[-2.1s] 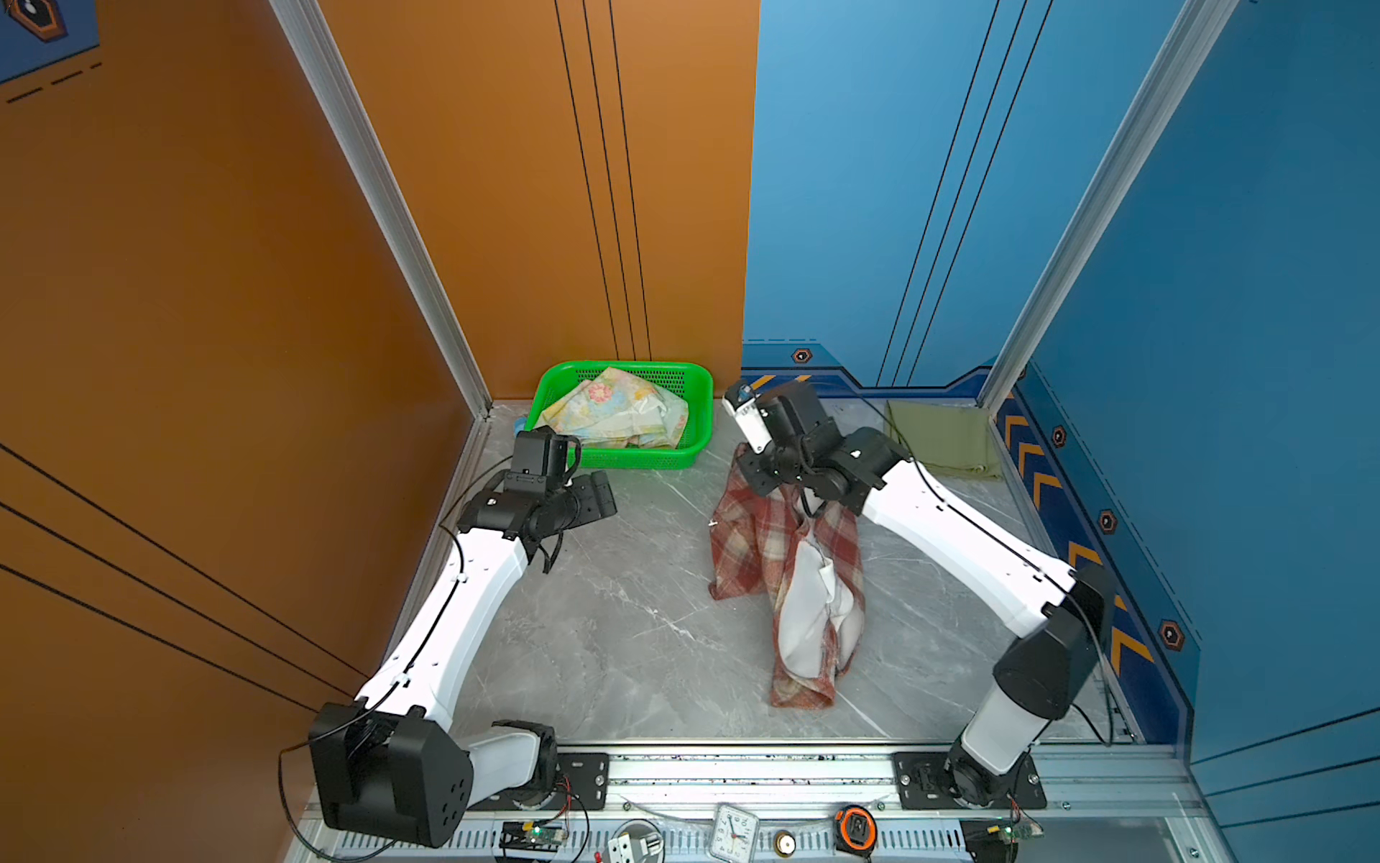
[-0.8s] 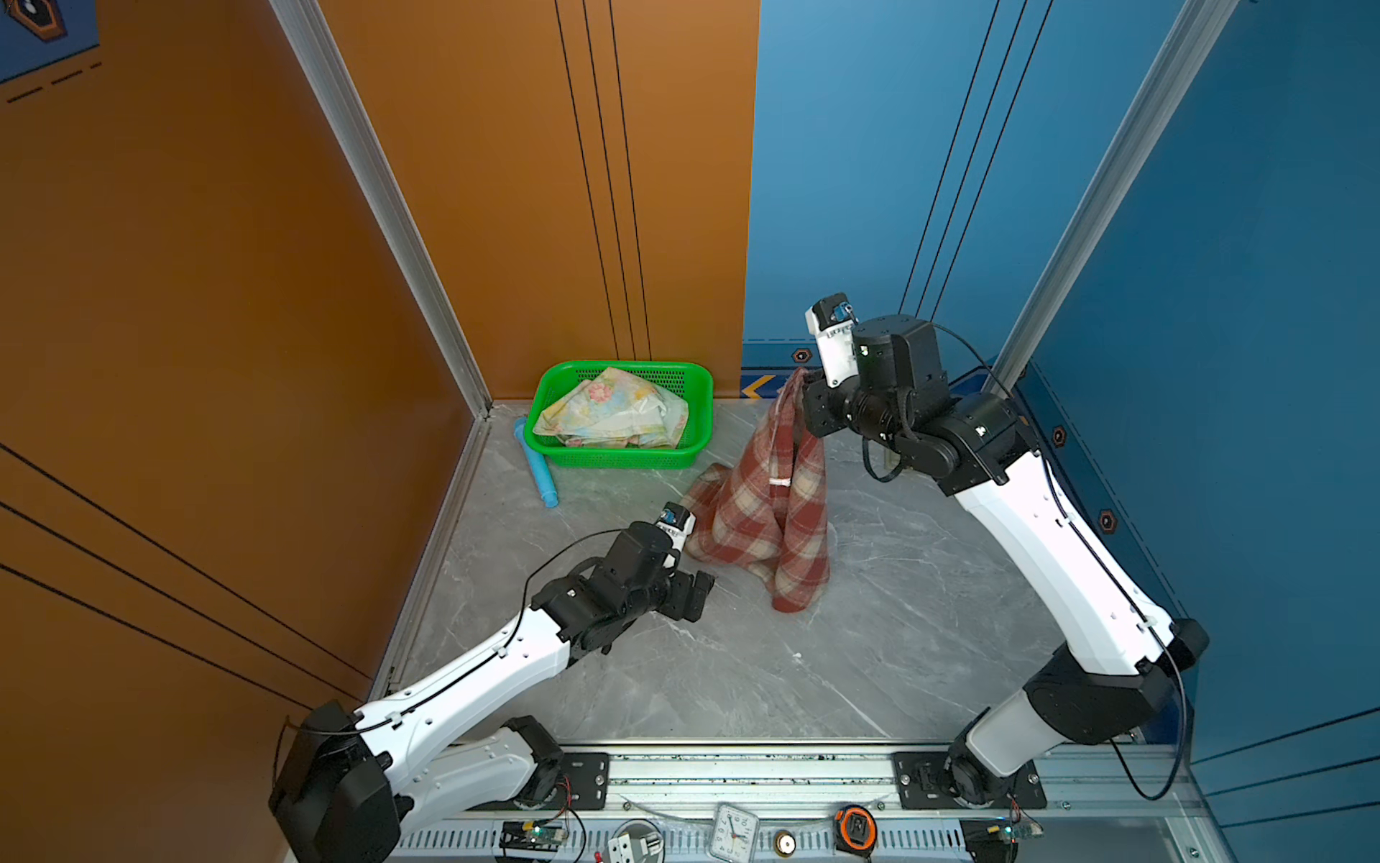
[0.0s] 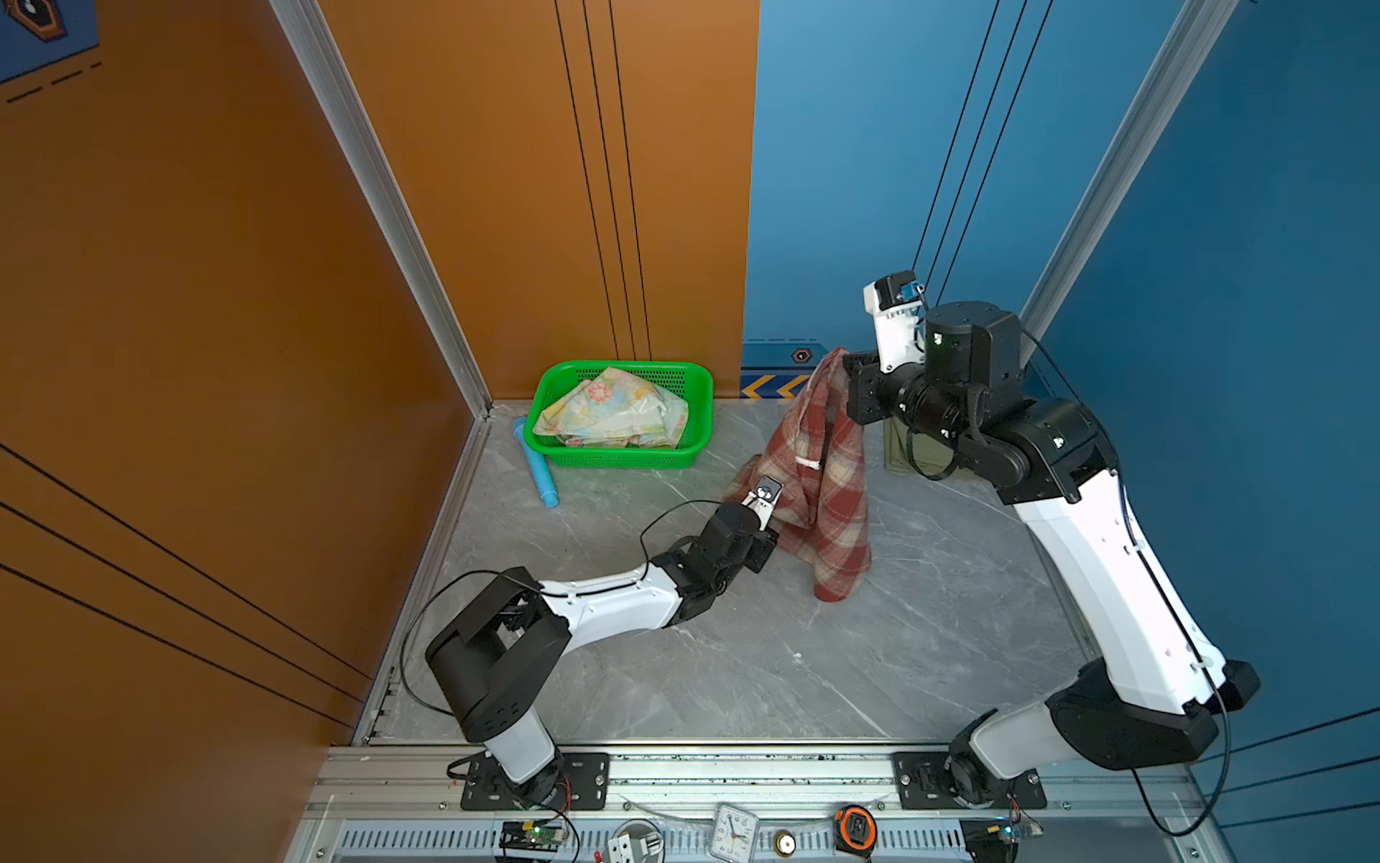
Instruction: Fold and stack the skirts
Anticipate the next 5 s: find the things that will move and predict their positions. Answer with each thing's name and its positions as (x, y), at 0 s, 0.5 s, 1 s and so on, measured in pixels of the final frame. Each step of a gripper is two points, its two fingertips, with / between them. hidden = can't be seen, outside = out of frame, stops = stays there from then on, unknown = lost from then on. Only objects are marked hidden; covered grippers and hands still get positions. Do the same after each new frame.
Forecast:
red plaid skirt: (813, 481) (832, 502) (834, 520) (821, 533) (819, 535) (819, 535) (801, 552) (798, 556) (798, 556) (798, 553) (834, 508)
robot's left gripper: (762, 512)/(762, 513) (731, 480)/(732, 481) (737, 479)/(743, 480) (699, 491)/(740, 481) (699, 596)/(744, 601) (742, 577)/(743, 578) (713, 601)/(714, 601) (653, 638)/(693, 631) (654, 646)/(696, 640) (693, 627)/(694, 627) (686, 502)/(687, 502)
robot's right gripper: (847, 360)/(848, 360) (936, 362)/(937, 362) (926, 373)/(928, 373) (853, 464)/(903, 472) (850, 513)/(898, 525) (853, 512)/(900, 524) (875, 545)/(922, 560) (927, 569)/(966, 592) (937, 568)/(970, 590) (934, 570)/(935, 570) (1035, 433)/(1036, 433)

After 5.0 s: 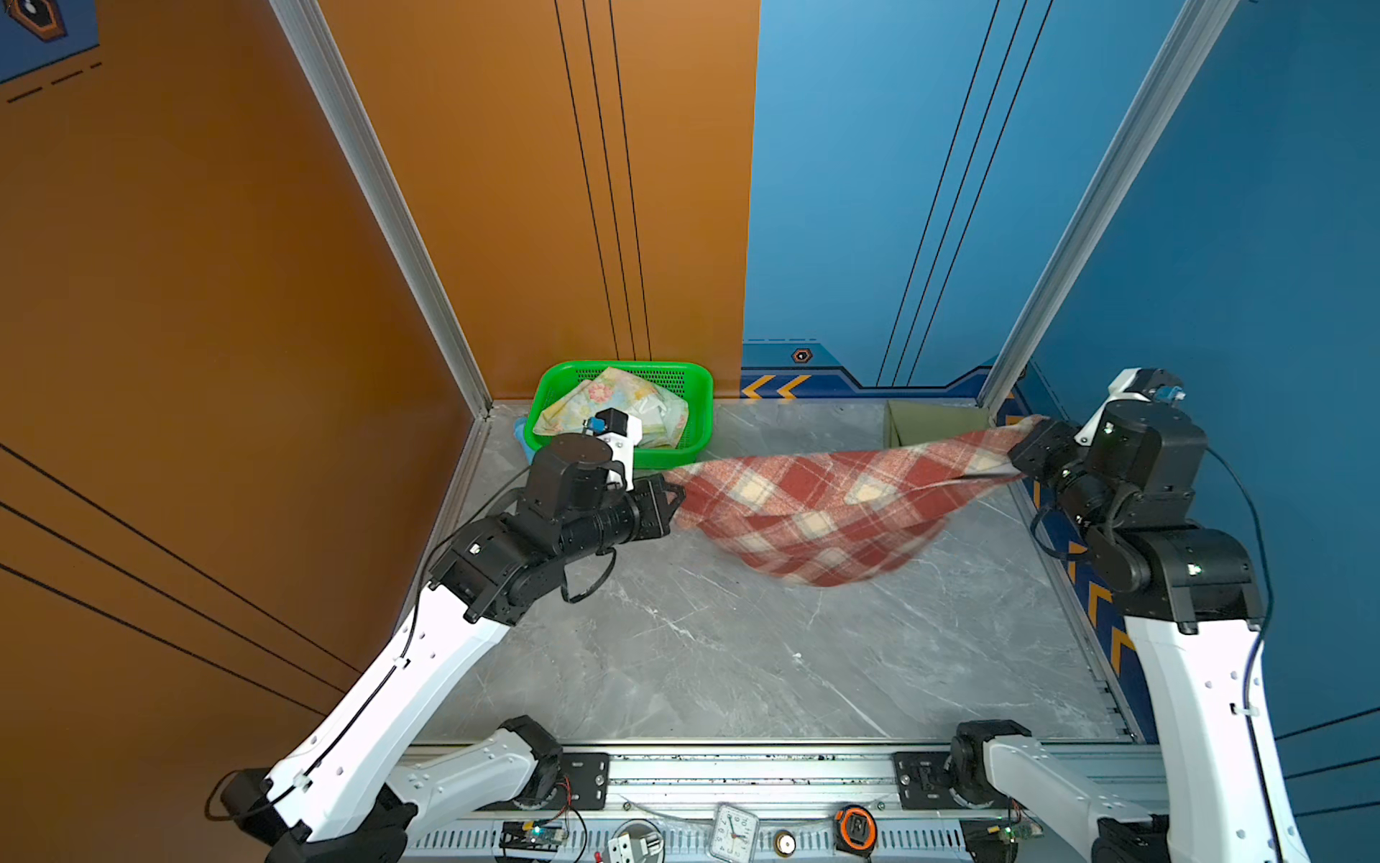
red plaid skirt: (837, 505) (819, 507) (814, 532) (791, 608) (791, 608) (791, 608) (791, 607) (789, 597) (777, 596) (741, 600) (735, 608)
robot's left gripper: (682, 494)/(683, 494) (679, 439)/(679, 438) (654, 597)/(677, 592) (630, 611)/(682, 599) (634, 605)/(686, 599) (643, 597)/(694, 591) (662, 566)/(708, 562) (670, 549)/(714, 544) (648, 585)/(675, 578) (667, 585)/(674, 583) (667, 587)/(673, 585)
robot's right gripper: (1041, 426)/(1042, 427) (1022, 389)/(1023, 389) (984, 536)/(1012, 551) (941, 545)/(995, 574) (911, 567)/(948, 588) (908, 584)/(939, 602) (918, 602)/(919, 602) (910, 561)/(910, 561) (857, 544)/(858, 544) (731, 546)/(732, 546) (728, 526)/(771, 537)

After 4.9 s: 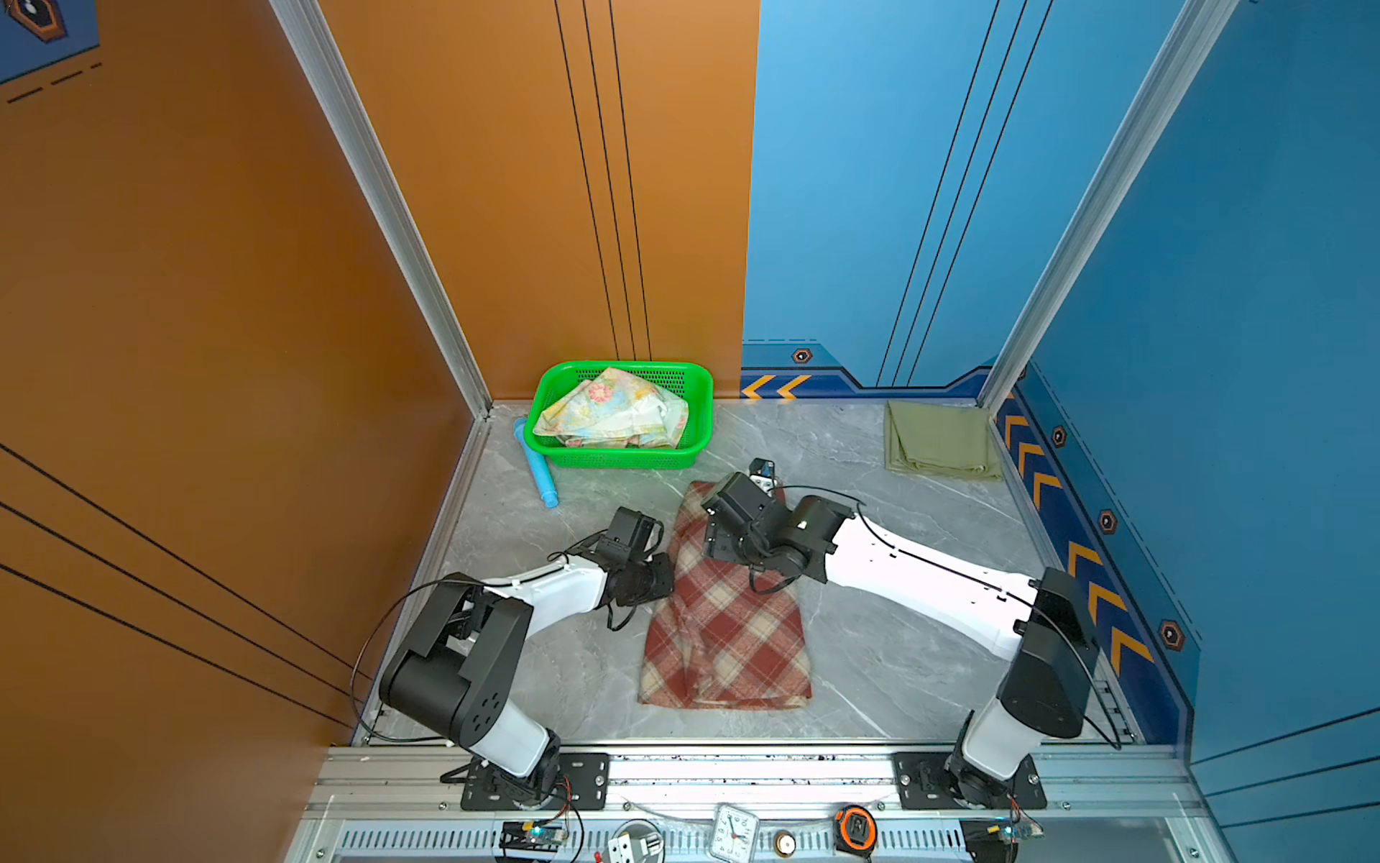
red plaid skirt: (729, 608) (761, 604) (812, 604) (837, 604) (837, 604) (839, 603) (837, 602) (835, 606) (834, 602) (831, 597) (827, 592)
robot's left gripper: (667, 587)/(673, 585) (695, 599)/(709, 596) (752, 607)/(787, 605) (667, 561)/(696, 552) (632, 565)/(661, 553) (627, 573)/(656, 561) (625, 576)/(654, 564) (631, 579)/(661, 567) (714, 532)/(751, 537) (749, 518)/(782, 528) (732, 532)/(760, 539)
robot's right gripper: (710, 533)/(753, 542) (815, 509)/(854, 528) (856, 519)/(898, 537) (766, 527)/(806, 526) (748, 521)/(775, 507) (767, 515)/(771, 513) (770, 486)/(771, 486) (738, 519)/(772, 520) (839, 512)/(879, 529) (858, 541)/(897, 562) (835, 559)/(872, 576)

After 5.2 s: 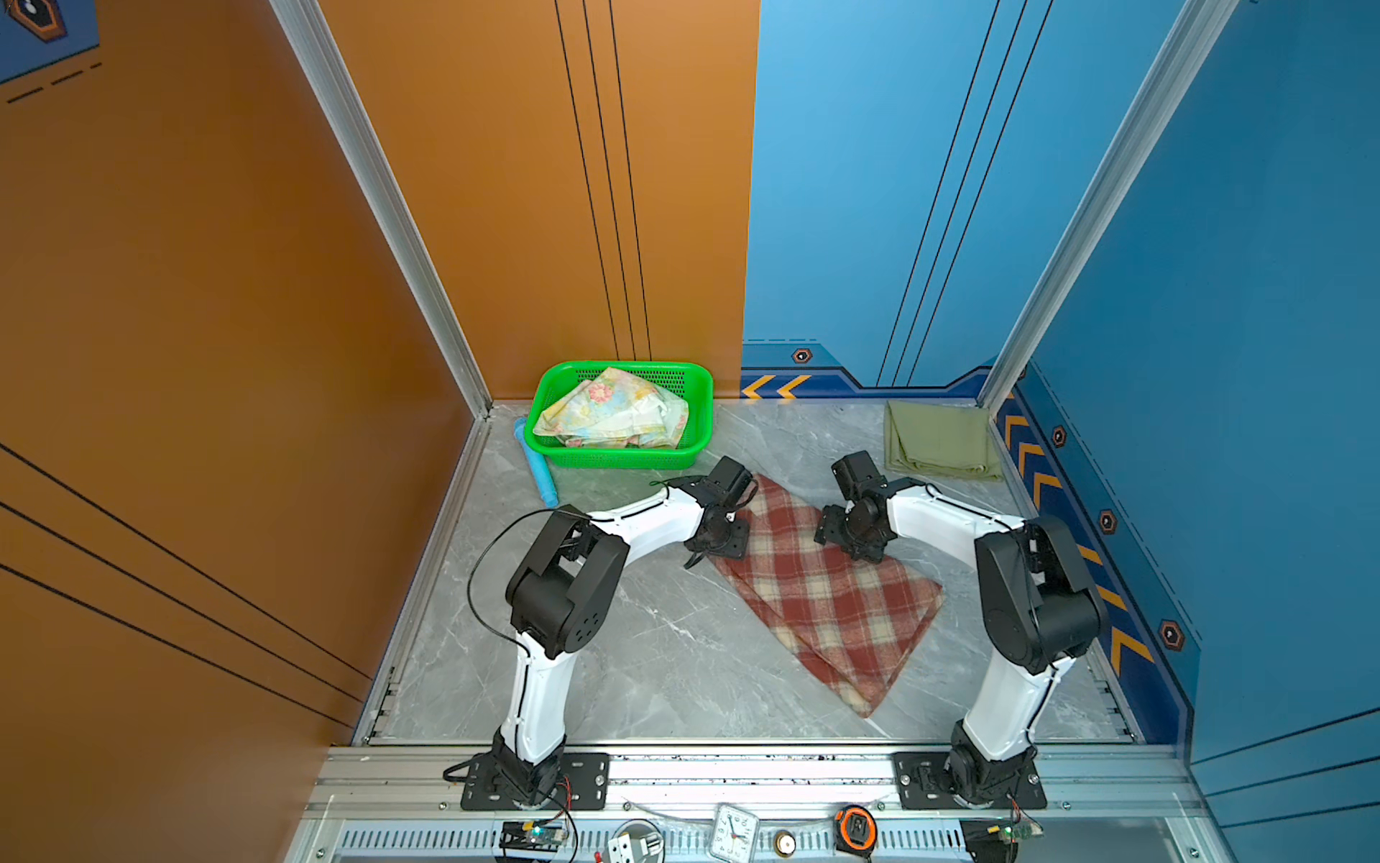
red plaid skirt: (826, 589) (818, 572) (809, 556) stops
robot's left gripper: (716, 546)/(743, 551) (718, 595)/(754, 597) (689, 552)/(722, 545) (681, 554)/(712, 548) (685, 554)/(711, 551) (699, 553)/(700, 553) (702, 545)/(702, 545) (703, 514)/(703, 514) (694, 544)/(694, 544) (679, 564)/(710, 561) (682, 552)/(718, 546)
robot's right gripper: (820, 538)/(856, 552) (777, 476)/(811, 486) (847, 502)/(884, 515) (889, 573)/(920, 589) (901, 582)/(926, 597) (907, 588)/(923, 598) (912, 587)/(913, 588) (923, 533)/(923, 533) (928, 583)/(928, 584) (907, 588)/(942, 608) (894, 564)/(930, 584)

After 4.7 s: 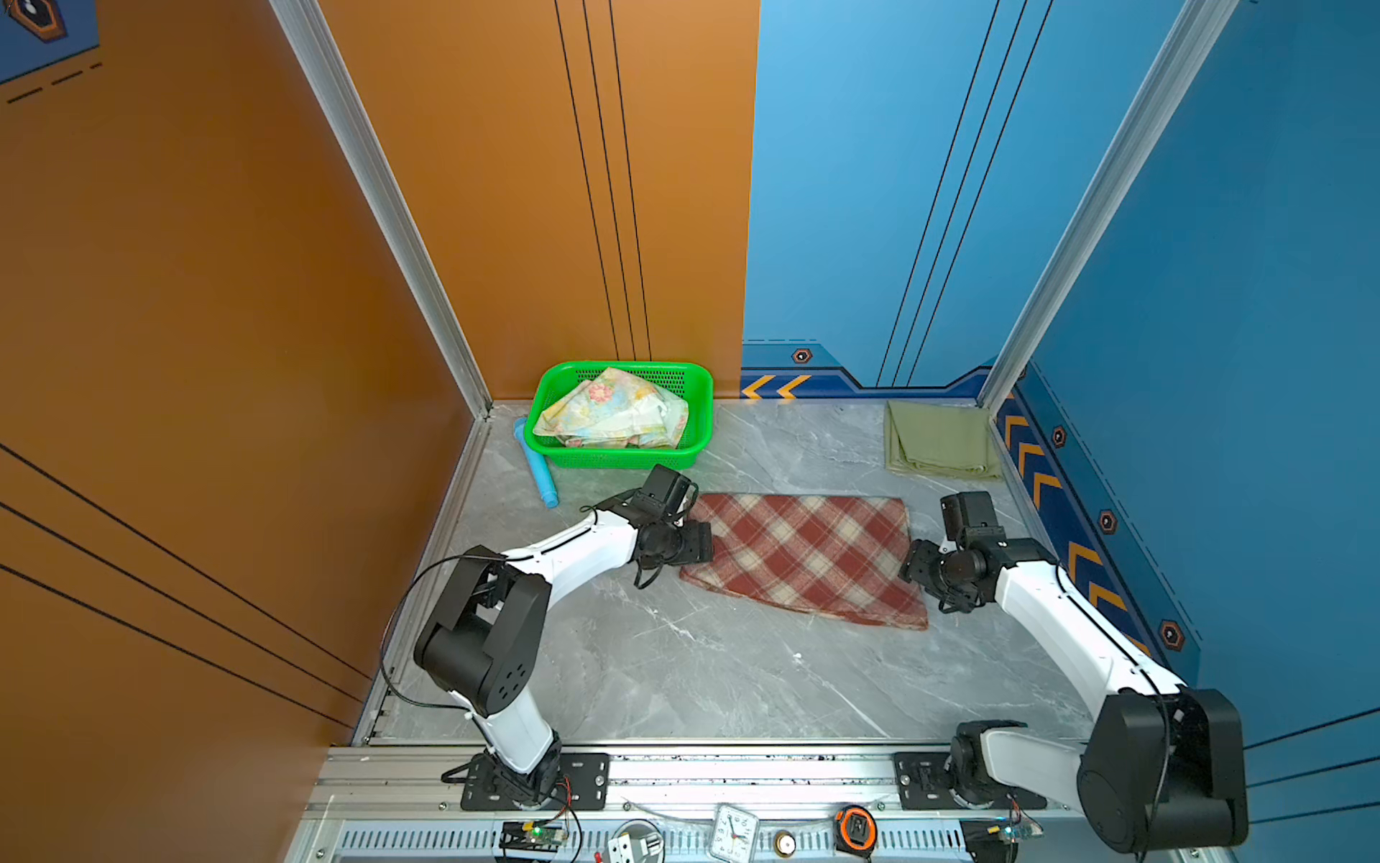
red plaid skirt: (809, 554) (809, 554) (809, 554) (781, 548) (783, 548) (772, 539) (748, 542) stops
robot's left gripper: (673, 556)/(712, 550) (690, 547)/(719, 541) (706, 543)/(707, 543) (681, 519)/(683, 519) (696, 509)/(698, 509) (723, 502)/(724, 503) (750, 524)/(752, 525) (770, 530)/(795, 546) (775, 494)/(823, 510) (704, 513)/(748, 518) (690, 533)/(730, 533)
robot's right gripper: (903, 570)/(939, 589) (892, 563)/(928, 582) (887, 559)/(921, 578) (875, 552)/(904, 570) (854, 560)/(868, 568) (829, 556)/(831, 558) (789, 549)/(792, 550) (813, 547)/(828, 561) (833, 556)/(853, 572) (793, 529)/(815, 541) (785, 533)/(786, 533)

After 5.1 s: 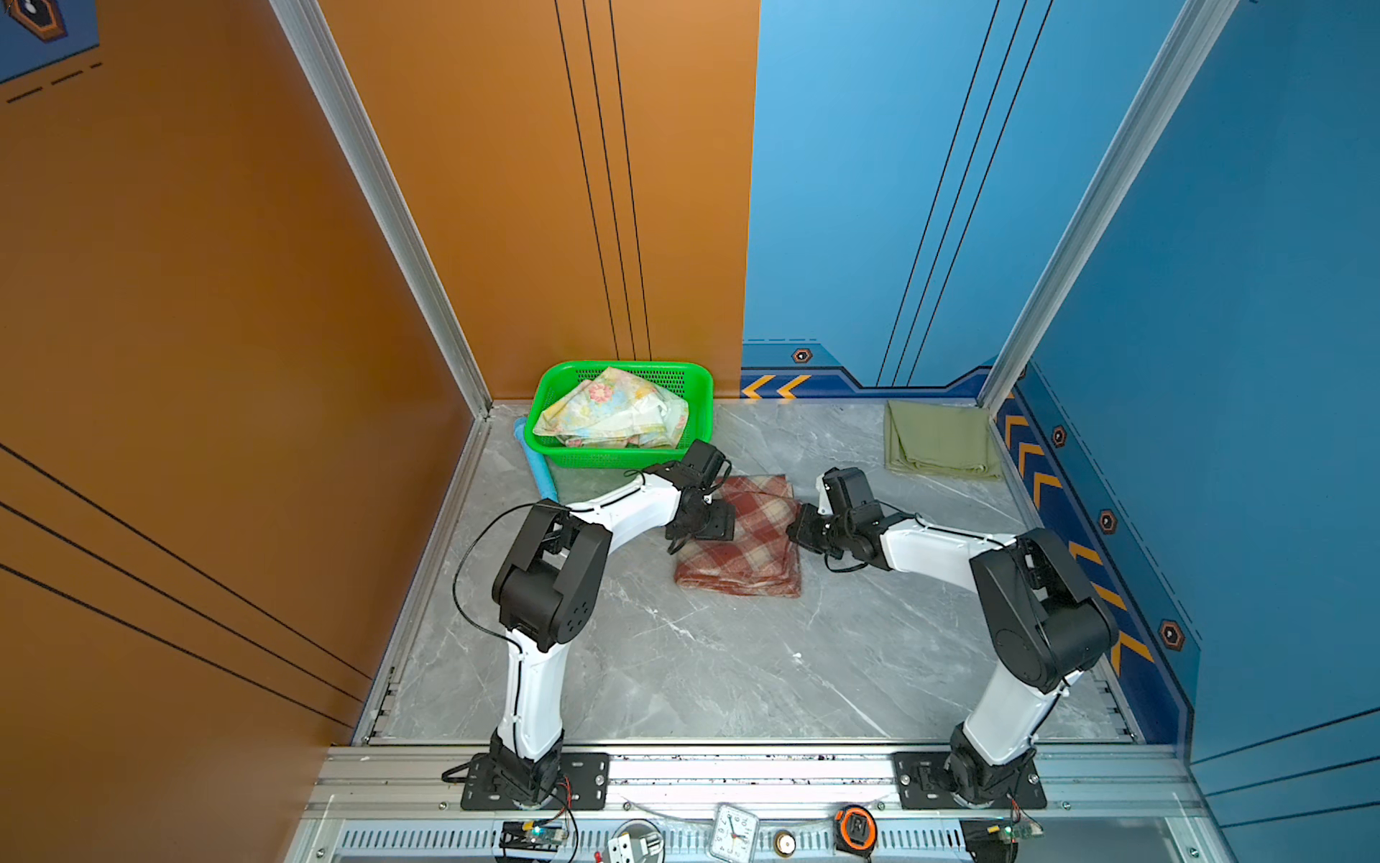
red plaid skirt: (740, 537) (753, 535) (753, 535) (753, 535) (753, 535) (753, 535) (753, 533) (751, 532) (761, 520) (791, 464) (850, 431)
robot's left gripper: (692, 532)/(729, 532) (694, 533)/(733, 534) (748, 543)/(776, 554) (761, 565)/(787, 578) (739, 525)/(768, 533) (711, 526)/(737, 531) (712, 525)/(737, 530) (714, 524)/(739, 528) (691, 460)/(741, 466) (673, 467)/(723, 481) (678, 473)/(727, 487)
robot's right gripper: (790, 530)/(791, 530) (798, 522)/(826, 535) (831, 515)/(857, 533) (810, 528)/(840, 547) (789, 529)/(821, 546) (777, 525)/(808, 540) (768, 523)/(791, 534) (766, 528)/(769, 530) (772, 504)/(775, 506) (808, 444)/(811, 447) (909, 384)/(911, 389)

